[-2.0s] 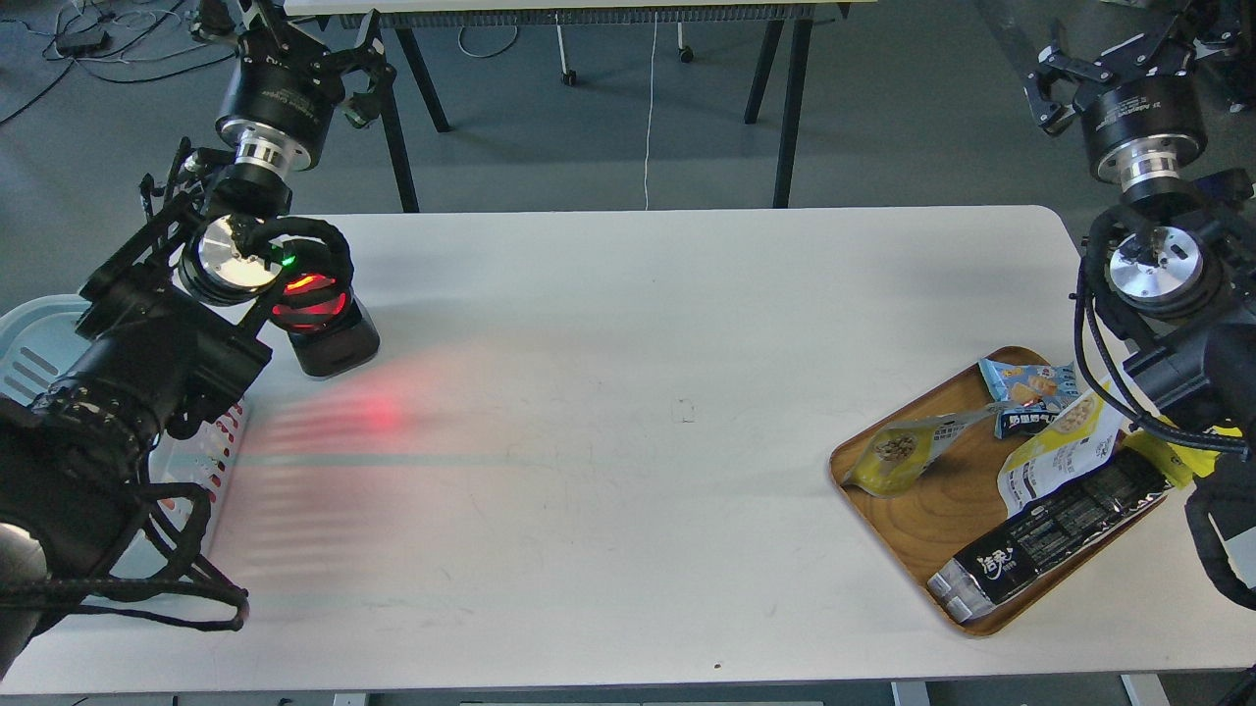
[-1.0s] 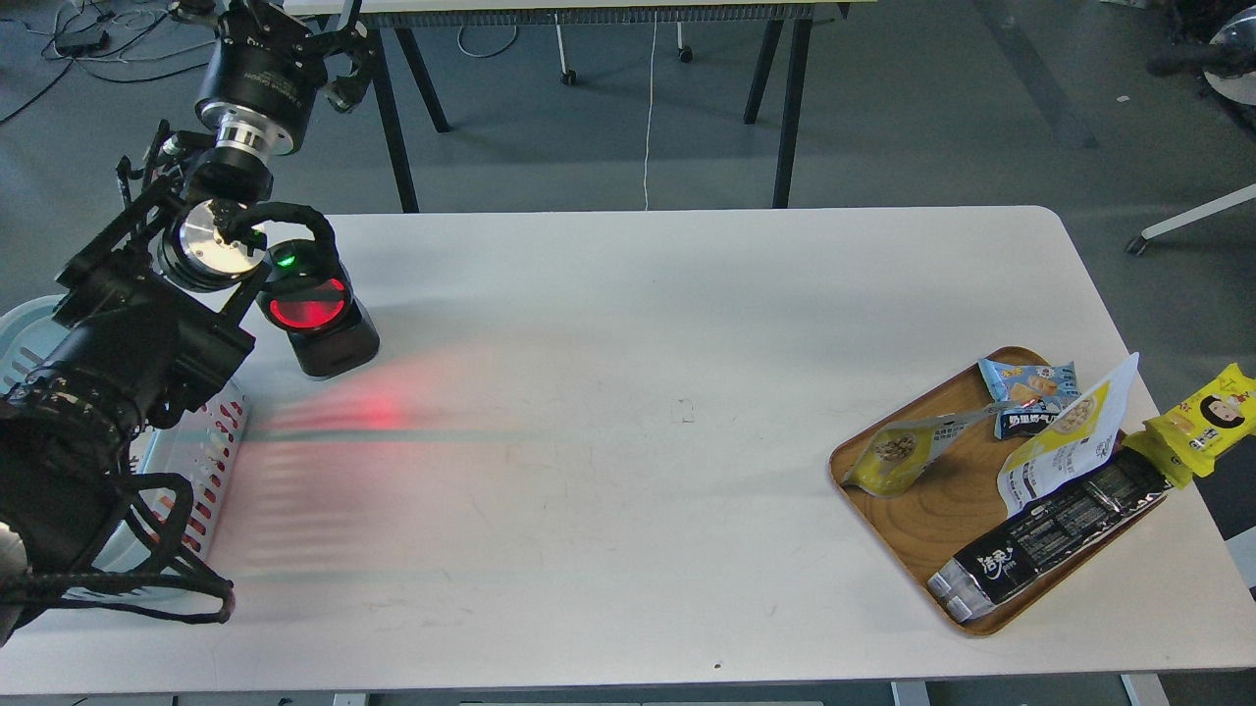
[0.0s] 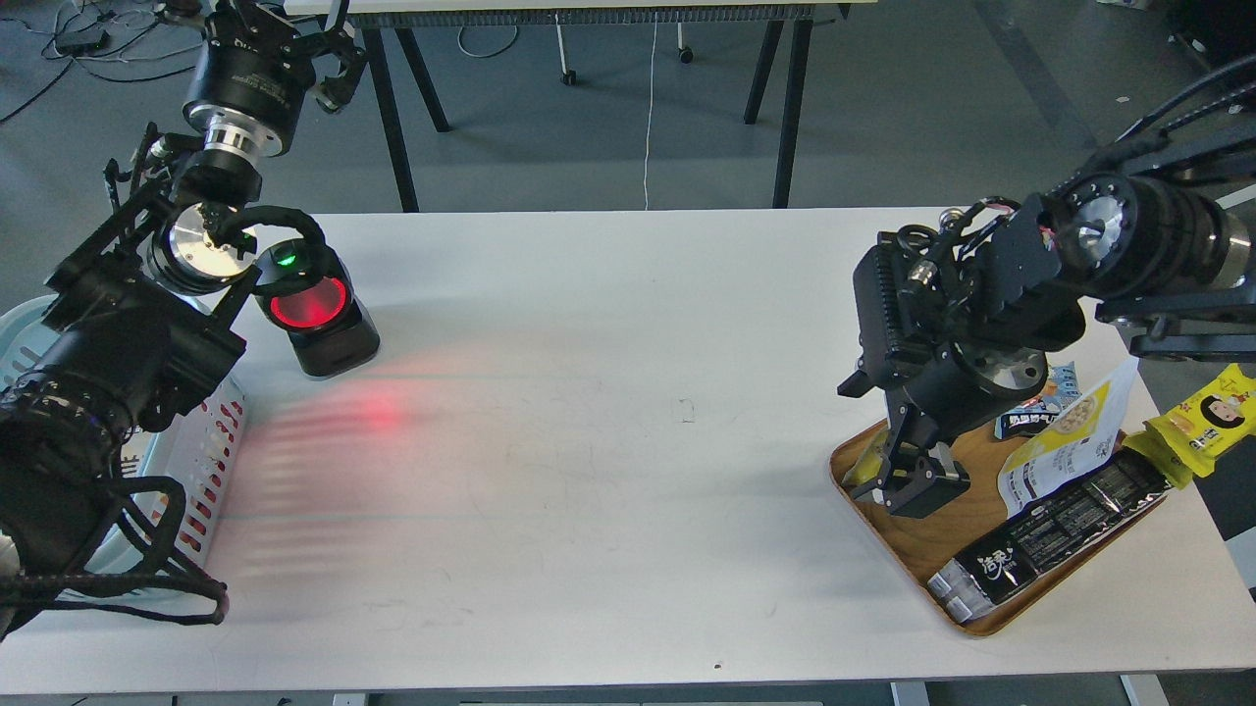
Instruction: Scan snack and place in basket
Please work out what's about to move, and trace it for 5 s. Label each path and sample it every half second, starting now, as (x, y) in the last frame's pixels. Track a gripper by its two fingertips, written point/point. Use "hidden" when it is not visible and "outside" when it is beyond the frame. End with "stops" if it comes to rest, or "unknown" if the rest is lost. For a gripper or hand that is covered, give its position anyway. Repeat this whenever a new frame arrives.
yellow and white snack pouch: (909, 447) (908, 447) (903, 445) (872, 402) (732, 341) (617, 374) (597, 392) (601, 396) (614, 407) (626, 418) (626, 418)
robot's left gripper: outside/(336, 8) outside/(340, 10) outside/(336, 13) outside/(339, 12) outside/(339, 11) outside/(338, 12) outside/(335, 15) outside/(336, 15) outside/(331, 15) outside outside
robot's right gripper: (843, 476)/(835, 381) (944, 449)/(934, 389) (937, 418)/(937, 415) (920, 383)/(920, 382) (772, 312)/(772, 311) (631, 378)/(631, 377) (632, 363)/(632, 361) (635, 370)/(634, 359) (598, 405)/(600, 353) (621, 196)/(665, 116) outside

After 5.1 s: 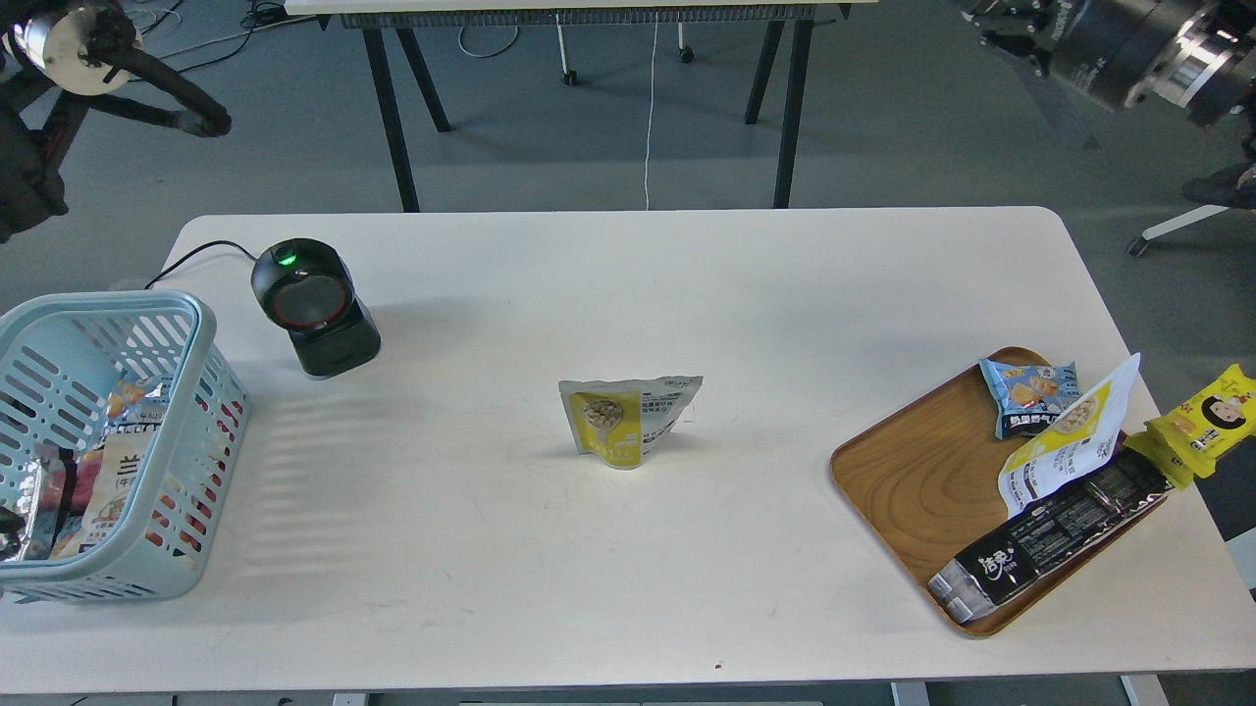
yellow and white snack pouch: (626, 418) (626, 418) (626, 418) (626, 418) (626, 418) (626, 418) (625, 417) (615, 413) (464, 350) (398, 341) (383, 341)
robot's left gripper: outside (766, 37)/(696, 14) (773, 397)/(755, 300) (752, 387)/(730, 298) (680, 370)/(661, 317) (677, 387)/(663, 349) (660, 374)/(657, 367) (643, 361)/(643, 361) (499, 283)/(499, 283) (392, 287)/(392, 287) (379, 282)/(379, 282)
robot's right gripper: outside outside/(1052, 9) outside (1116, 48)/(1016, 105) (1062, 47)/(967, 103) (1061, 36)/(966, 94) (1063, 30)/(966, 88) (1075, 22)/(977, 81) (1087, 18)/(987, 77) outside/(983, 57) outside/(985, 56)

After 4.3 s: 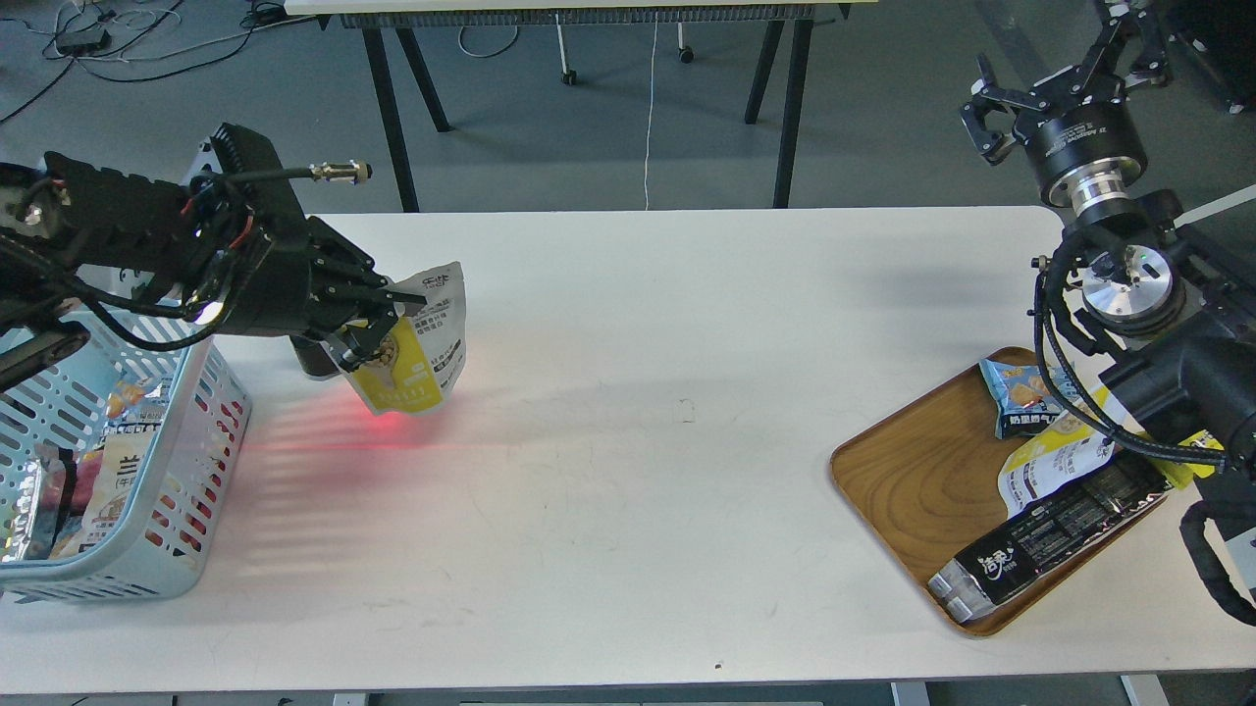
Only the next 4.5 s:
yellow and white snack pouch: (406, 341) (391, 341) (375, 341) (350, 315) (157, 270) (47, 358) (115, 396) (150, 385) stops
robot's left gripper: (415, 280)/(415, 280) (381, 284)/(381, 284) (377, 280)/(377, 280) (368, 265)/(368, 265) (105, 124)/(105, 124) outside (19, 291)/outside outside outside unknown
robot's right gripper: (1085, 6)/(984, 66) outside/(985, 56) outside/(985, 56) outside/(986, 55) outside/(988, 46) outside/(979, 46) outside/(984, 39) outside outside unknown

